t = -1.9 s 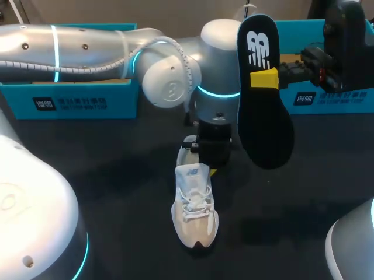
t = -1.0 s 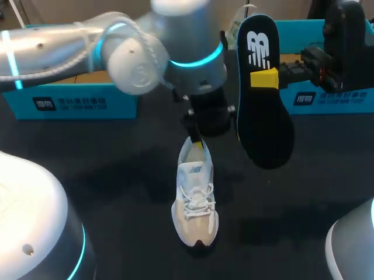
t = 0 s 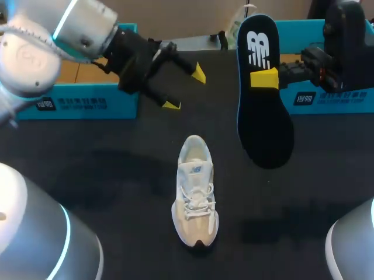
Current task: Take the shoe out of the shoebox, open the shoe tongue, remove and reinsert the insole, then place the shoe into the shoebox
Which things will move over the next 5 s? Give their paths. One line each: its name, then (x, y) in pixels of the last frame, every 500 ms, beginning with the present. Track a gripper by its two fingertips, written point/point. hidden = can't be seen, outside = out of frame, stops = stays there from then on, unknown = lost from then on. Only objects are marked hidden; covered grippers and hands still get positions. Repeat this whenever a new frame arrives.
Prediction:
black and blue insole: (264, 95) (263, 94) (259, 84) (256, 74) (254, 66) (251, 62) (241, 64) (234, 65) (221, 71) (212, 75) (210, 78)
robot's left gripper: (203, 82)/(180, 106) (195, 60)/(188, 88) (188, 54)/(192, 83) (185, 54)/(189, 84) (185, 54)/(189, 84) (185, 53)/(189, 84) (185, 53)/(189, 84) (185, 55)/(189, 85) (195, 53)/(196, 82) (200, 54)/(201, 83) (203, 59)/(203, 87)
robot's right gripper: (250, 80)/(250, 80) (250, 80)/(250, 80) (251, 75)/(251, 75) (243, 53)/(242, 53) (240, 50)/(240, 50) (238, 41)/(238, 41) (232, 36)/(232, 37) (222, 37)/(222, 37) (204, 49)/(204, 49) (202, 49)/(202, 50) (200, 54)/(200, 55)

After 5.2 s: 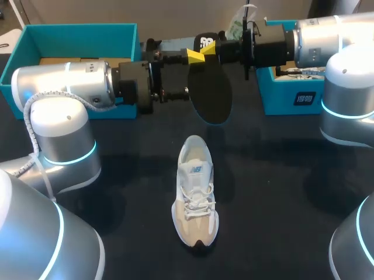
black and blue insole: (210, 79) (210, 79) (210, 79) (210, 79) (209, 79) (209, 77) (209, 76) (208, 76) (194, 75) (176, 75) (175, 67)
robot's left gripper: (204, 60)/(204, 88) (209, 58)/(209, 78) (210, 63)/(209, 76) (208, 65)/(208, 77) (206, 67)/(205, 78) (207, 67)/(206, 76) (207, 69)/(207, 73) (208, 71)/(208, 73) (192, 70)/(192, 73) (174, 73)/(175, 75) (176, 69)/(176, 71)
robot's right gripper: (200, 54)/(200, 55) (200, 55)/(200, 55) (200, 55)/(200, 55) (200, 54)/(200, 55) (200, 53)/(200, 54) (200, 53)/(200, 54) (200, 53)/(200, 54) (200, 53)/(200, 55) (207, 44)/(208, 68) (216, 42)/(216, 73) (216, 42)/(216, 73)

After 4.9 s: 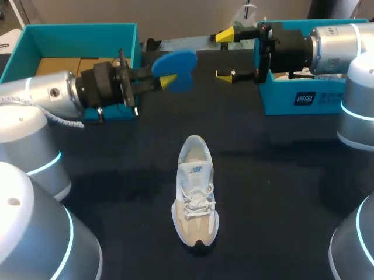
black and blue insole: (176, 69) (170, 58) (171, 62) (174, 69) (179, 77) (181, 82) stops
robot's left gripper: (175, 72)/(176, 75) (170, 64)/(171, 66) (171, 66)/(171, 67) (172, 66)/(173, 66) (179, 69)/(179, 67) stops
robot's right gripper: (216, 42)/(216, 73) (216, 42)/(216, 73) (216, 42)/(216, 73) (216, 42)/(216, 73) (214, 45)/(216, 75) (207, 30)/(219, 60) (188, 18)/(214, 45) (174, 25)/(211, 43) (157, 39)/(198, 47) (153, 33)/(193, 42) (178, 33)/(213, 51)

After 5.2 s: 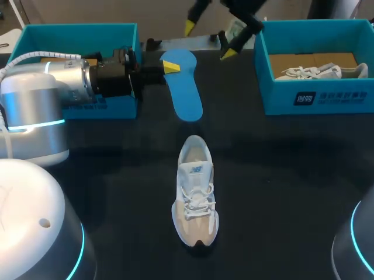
black and blue insole: (182, 84) (182, 84) (181, 82) (174, 72) (163, 61) (157, 54) (151, 45) (151, 45) (150, 50) (150, 59) (154, 63)
robot's left gripper: (179, 71)/(179, 69) (179, 71)/(179, 69) (179, 71)/(179, 69) (172, 62)/(172, 61) (162, 60)/(162, 60) (157, 61)/(157, 62) (152, 54)/(152, 56) (153, 52)/(153, 54) (151, 55)/(151, 57) (152, 60)/(152, 62) (156, 62)/(156, 64)
robot's right gripper: (187, 36)/(219, 57) (200, 46)/(221, 72) (212, 49)/(221, 80) (216, 52)/(216, 83) stops

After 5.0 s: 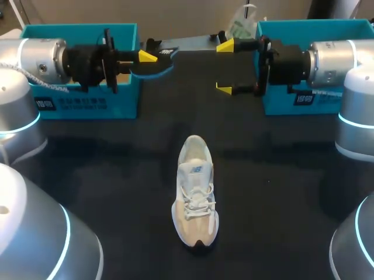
black and blue insole: (154, 63) (157, 69) (163, 70) (167, 72) (172, 73) (177, 73) stops
robot's left gripper: (156, 62)/(156, 64) (157, 65)/(157, 67) (163, 64)/(163, 66) (166, 68)/(166, 69) (174, 69)/(174, 71) (177, 70)/(177, 71) stops
robot's right gripper: (216, 52)/(216, 84) (216, 52)/(216, 84) (209, 59)/(210, 87) (202, 66)/(203, 93) (191, 66)/(196, 92) (183, 73)/(188, 97) (180, 78)/(183, 91) (179, 78)/(182, 90) (179, 80)/(181, 90) (179, 81)/(180, 88) (179, 81)/(179, 84)

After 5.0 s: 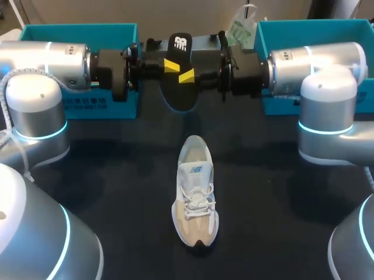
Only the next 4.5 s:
black and blue insole: (179, 74) (187, 74) (194, 73) (200, 72) (207, 71) (209, 73) (209, 78) (208, 85) (208, 93) (207, 97)
robot's left gripper: (179, 70)/(179, 72) (177, 67)/(177, 77) (162, 73)/(153, 100) (159, 78)/(147, 107) (151, 75)/(140, 110) (154, 82)/(143, 117) (160, 100)/(150, 134) (159, 120)/(151, 150) (163, 130)/(156, 158) (170, 142)/(165, 168)
robot's right gripper: (179, 81)/(179, 84) (183, 82)/(183, 84) (197, 82)/(198, 83) (202, 76)/(202, 77) (209, 85)/(209, 85) (209, 88)/(210, 88) (207, 96)/(207, 96) (208, 101)/(208, 101) (208, 108)/(208, 108) (204, 112)/(204, 112)

